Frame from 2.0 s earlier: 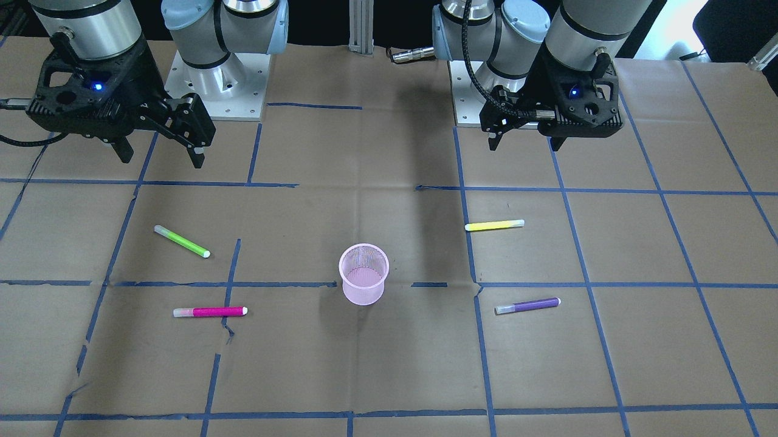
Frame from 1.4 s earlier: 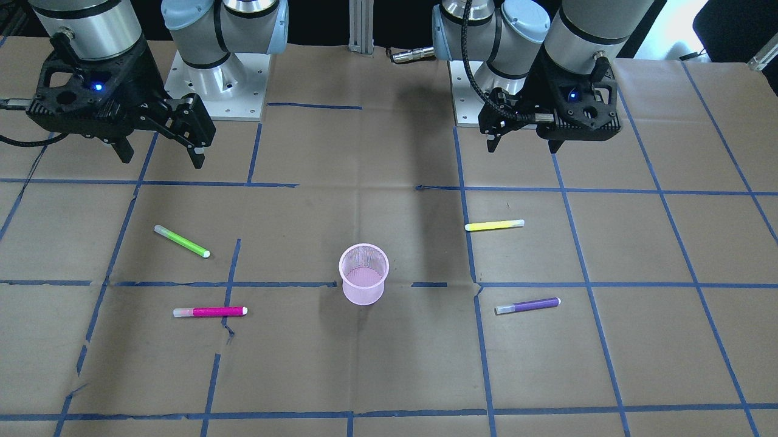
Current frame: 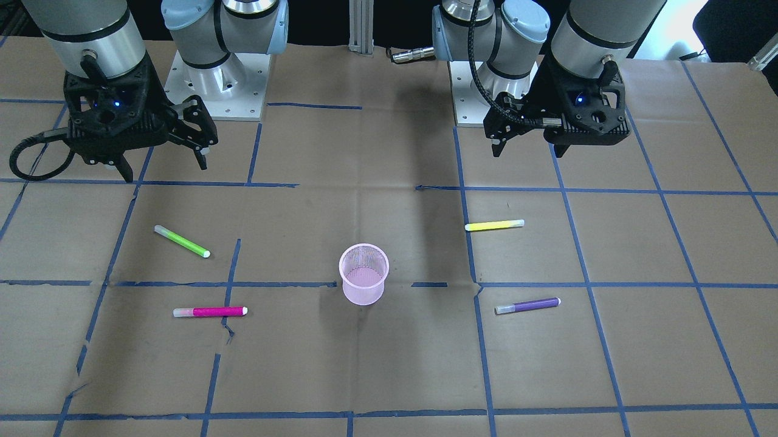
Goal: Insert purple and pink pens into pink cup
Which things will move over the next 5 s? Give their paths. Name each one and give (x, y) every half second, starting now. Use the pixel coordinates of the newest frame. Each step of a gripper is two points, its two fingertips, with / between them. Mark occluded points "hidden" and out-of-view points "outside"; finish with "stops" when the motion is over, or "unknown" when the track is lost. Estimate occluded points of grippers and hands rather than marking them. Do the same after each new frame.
robot's left gripper: (553, 154)/(496, 153) (558, 155)/(501, 154) (562, 158)/(505, 158) (596, 180)/(540, 179) (613, 212)/(555, 202) (608, 236)/(551, 214) (607, 238)/(551, 215) (608, 228)/(549, 213) (607, 237)/(549, 219) (595, 292)/(548, 256) (580, 325)/(546, 280)
robot's right gripper: (202, 166)/(134, 177) (200, 190)/(138, 217) (206, 197)/(157, 231) (202, 202)/(168, 244) (203, 233)/(179, 277) (212, 268)/(193, 313) (214, 281)/(203, 326) (217, 285)/(211, 329) (217, 286)/(211, 330) (218, 287)/(211, 331) (218, 293)/(212, 334)

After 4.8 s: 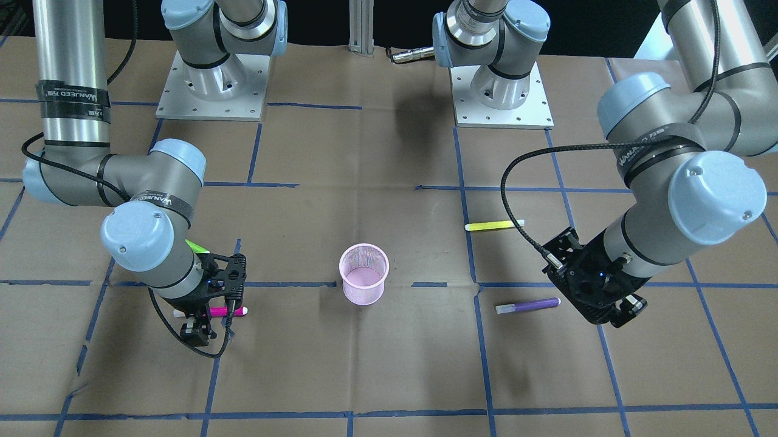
robot's left gripper: (588, 311)/(548, 270) (566, 332)/(537, 286) (546, 332)/(523, 288) (542, 330)/(522, 287) (532, 322)/(518, 280) (534, 317)/(522, 277) (540, 315)/(529, 275) (539, 313)/(527, 273) (542, 316)/(530, 276) (540, 315)/(529, 279) (538, 311)/(531, 287)
robot's right gripper: (218, 291)/(211, 334) (218, 296)/(213, 332) (218, 303)/(215, 325) (217, 307)/(215, 323) (215, 311)/(214, 319) (213, 313)/(213, 318) (212, 314)/(212, 315) (218, 299)/(212, 331) (219, 301)/(212, 340) (219, 309)/(215, 333) (218, 315)/(216, 326)

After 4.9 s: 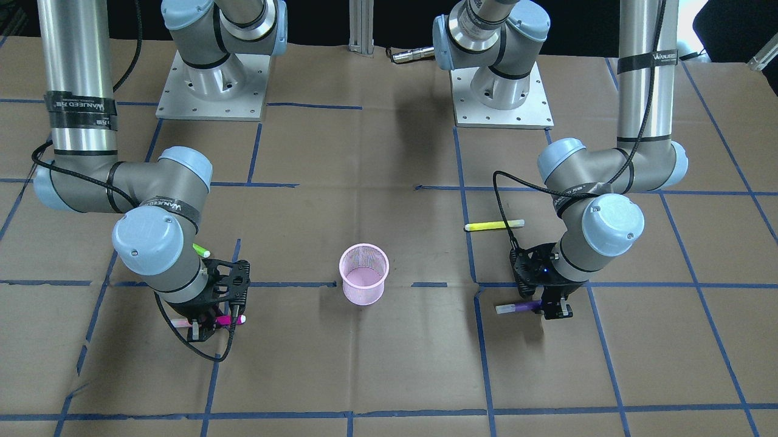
pink pen: (208, 322) (212, 321) (217, 320) (247, 301) (299, 269) (338, 246) (365, 244) (385, 250) (387, 254) (382, 256) (376, 263)
purple pen: (528, 306) (528, 304) (529, 303) (539, 292) (558, 273) (575, 260) (577, 250) (572, 242) stops
robot's left gripper: (538, 311)/(531, 286) (538, 306)/(535, 294) (540, 304)/(537, 297) (555, 298)/(552, 291) (573, 272)/(569, 264) (599, 257)/(594, 249) (599, 253)/(594, 244) (594, 240)/(589, 231) stops
robot's right gripper: (218, 312)/(215, 329) (217, 317)/(216, 325) (224, 315)/(223, 323) (257, 299)/(255, 307) (313, 261)/(311, 269) (353, 234)/(350, 242) (373, 239)/(371, 247) (400, 243)/(400, 250) (402, 246)/(402, 253) (396, 247)/(395, 255) (386, 253)/(385, 261)

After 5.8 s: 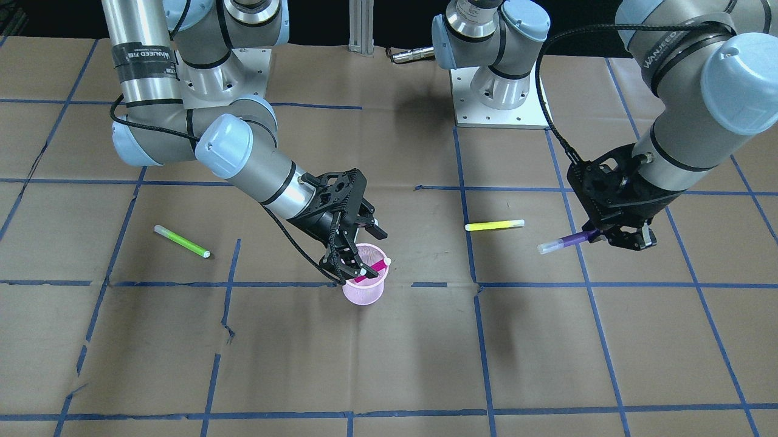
purple pen: (570, 240) (557, 244) (544, 247) (517, 250) (486, 252) (473, 240) (460, 228) (450, 227) (444, 236) (439, 246) (428, 258)
robot's left gripper: (592, 238)/(587, 230) (592, 239)/(587, 230) (572, 244)/(567, 235) (532, 251)/(529, 243) (487, 248)/(486, 240) (473, 226)/(474, 219) (466, 224)/(470, 217) (460, 222)/(464, 215) (448, 232)/(453, 226) (447, 251)/(451, 245) (432, 272)/(439, 267)
robot's right gripper: (384, 239)/(376, 274) (340, 233)/(319, 276) (256, 220)/(206, 251) (223, 192)/(160, 200) (216, 163)/(155, 163) (212, 137)/(149, 135) (209, 137)/(147, 134) stops

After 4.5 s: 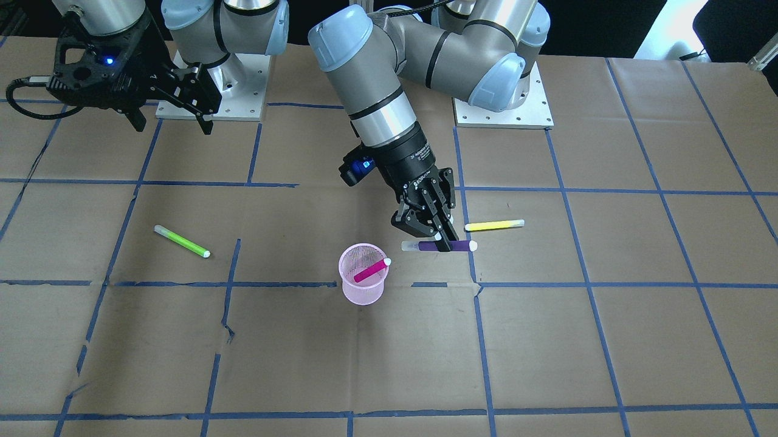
purple pen: (439, 245) (429, 258) (419, 271) (412, 276) (411, 273) (401, 273) (385, 278) (380, 278) (377, 277) (365, 275) (359, 278)
robot's left gripper: (447, 251)/(452, 245) (432, 272)/(439, 266) (421, 286)/(428, 281) (424, 278)/(432, 273) (418, 274)/(426, 269) (401, 282)/(408, 278) (382, 286)/(390, 281) (382, 284)/(390, 279) (378, 284)/(385, 280) (372, 281)/(381, 276) (358, 283)/(389, 264)
robot's right gripper: (208, 132)/(146, 128) (207, 132)/(146, 129) (197, 136)/(137, 132) (148, 145)/(91, 134) (136, 144)/(80, 132) (137, 144)/(82, 132) (143, 147)/(89, 134) stops

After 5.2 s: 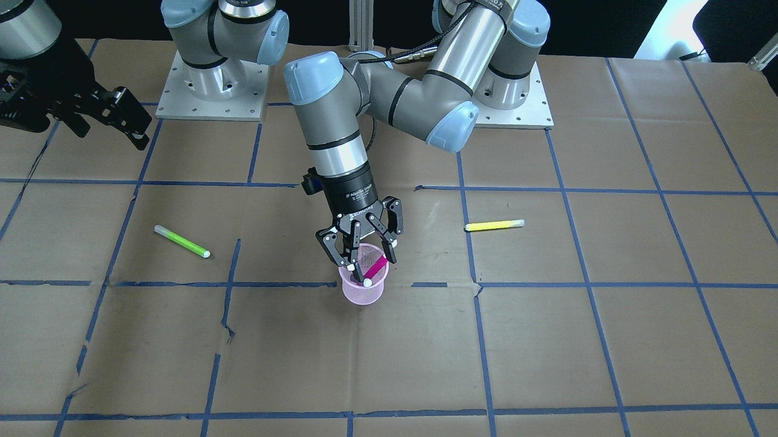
robot's left gripper: (360, 280)/(391, 262) (394, 266)/(420, 249) (475, 226)/(488, 203) (543, 182)/(519, 150) (567, 174)/(515, 149) (548, 164)/(489, 149) (548, 151)/(495, 145) (549, 112)/(498, 107) (566, 125)/(511, 122) (558, 149)/(500, 146) (553, 152)/(495, 147)
robot's right gripper: (143, 146)/(89, 134) (149, 140)/(93, 129) (192, 134)/(131, 130) (202, 146)/(138, 145) (200, 158)/(136, 157) stops

